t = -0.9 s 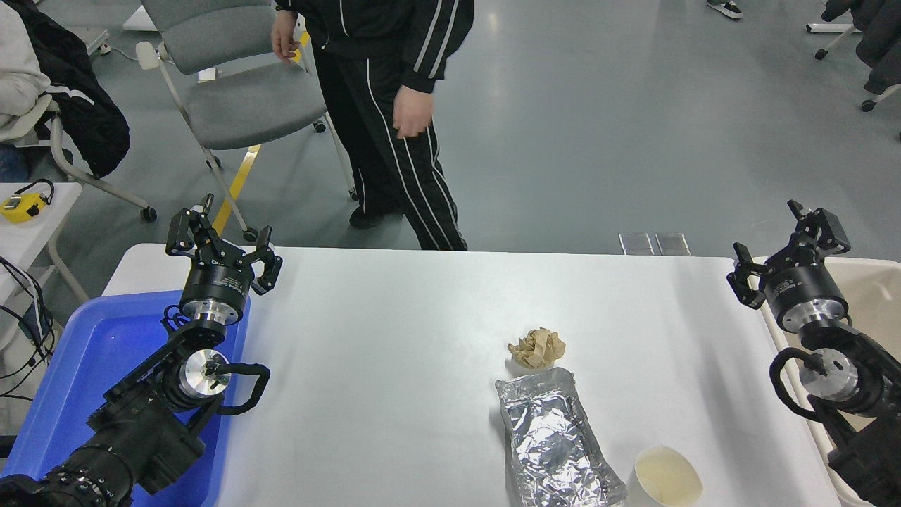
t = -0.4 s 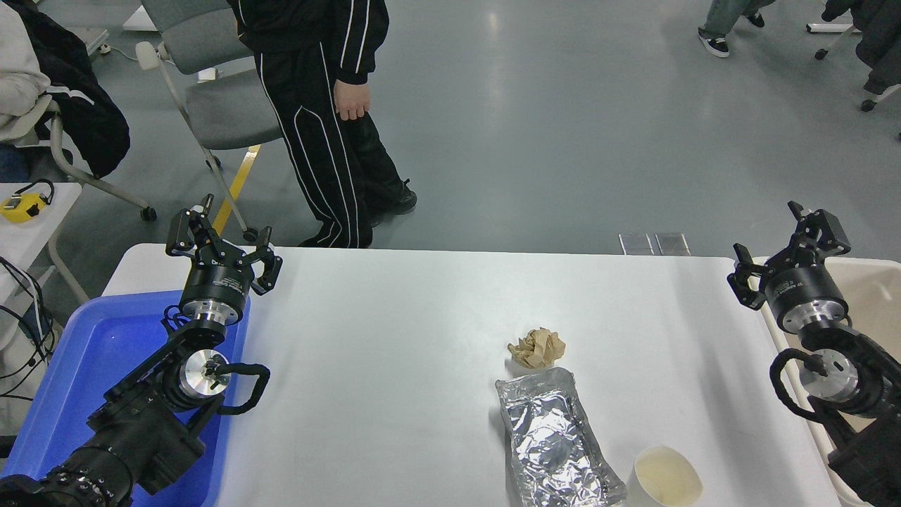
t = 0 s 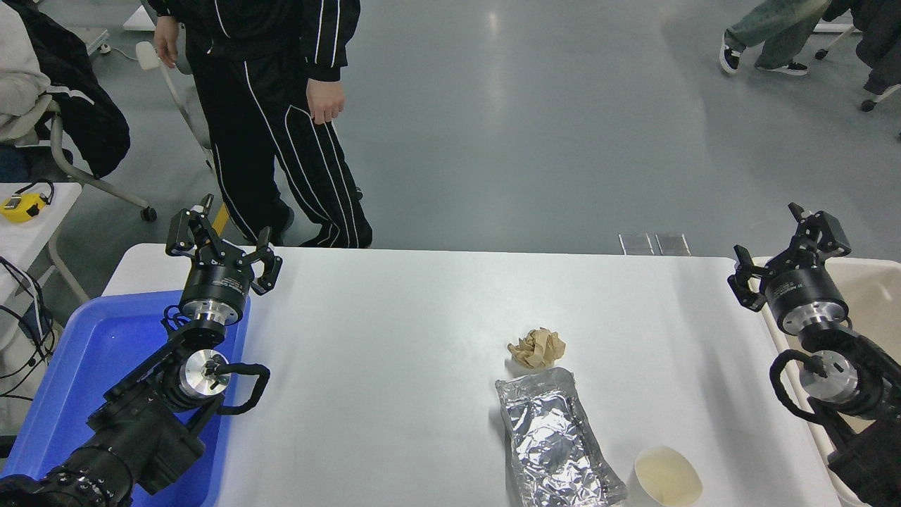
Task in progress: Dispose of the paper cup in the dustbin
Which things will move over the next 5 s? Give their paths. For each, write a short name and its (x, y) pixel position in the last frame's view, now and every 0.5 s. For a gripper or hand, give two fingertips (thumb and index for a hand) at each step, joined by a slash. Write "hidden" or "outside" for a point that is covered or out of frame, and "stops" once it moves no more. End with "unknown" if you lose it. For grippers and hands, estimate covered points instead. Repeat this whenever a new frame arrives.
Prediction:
white paper cup: (664, 480) (664, 480) (664, 480) (664, 480) (664, 480) (664, 480) (664, 480) (668, 472) (669, 427) (693, 326) (827, 245)
right gripper: (738, 246)/(793, 204) (747, 227)/(795, 178) (723, 185)/(698, 144) (664, 237)/(665, 233) (670, 332)/(675, 340) (681, 417)/(686, 426) (658, 445)/(664, 454) (656, 456)/(663, 465) (675, 416)/(681, 426) (705, 320)/(708, 329) (843, 249)/(838, 257)
human hand on the left: (175, 56)/(170, 68) (141, 84)/(140, 98) (175, 57)/(174, 67) (182, 57)/(181, 67) (181, 61)/(180, 76) (169, 64)/(160, 86) (178, 26)/(177, 38) (183, 1)/(187, 7) outside (187, 70)/(192, 79) (186, 72)/(190, 80)
human hand on the right: (310, 111)/(317, 123) (297, 58)/(324, 74) (314, 80)/(320, 95) (327, 65)/(332, 75) (324, 62)/(330, 73) (310, 34)/(317, 46) outside outside outside outside outside

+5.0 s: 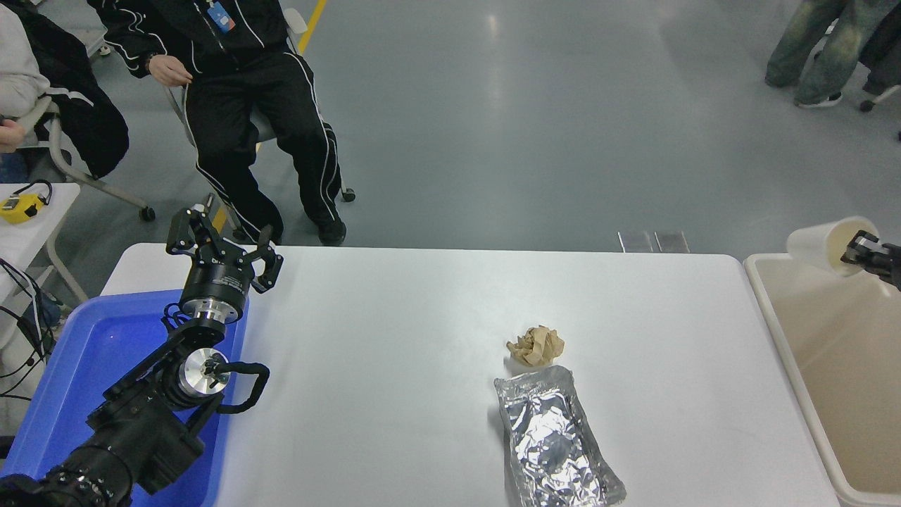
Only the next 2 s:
white paper cup: (832, 245) hidden (884, 399) hidden hidden
right gripper: (847, 249)/(843, 258) outside outside outside (863, 208)/(863, 176)
human hand on the left: (186, 72)/(190, 80) (172, 70)/(176, 79) (203, 75)/(209, 86) (187, 72)/(194, 83) (197, 68)/(200, 82)

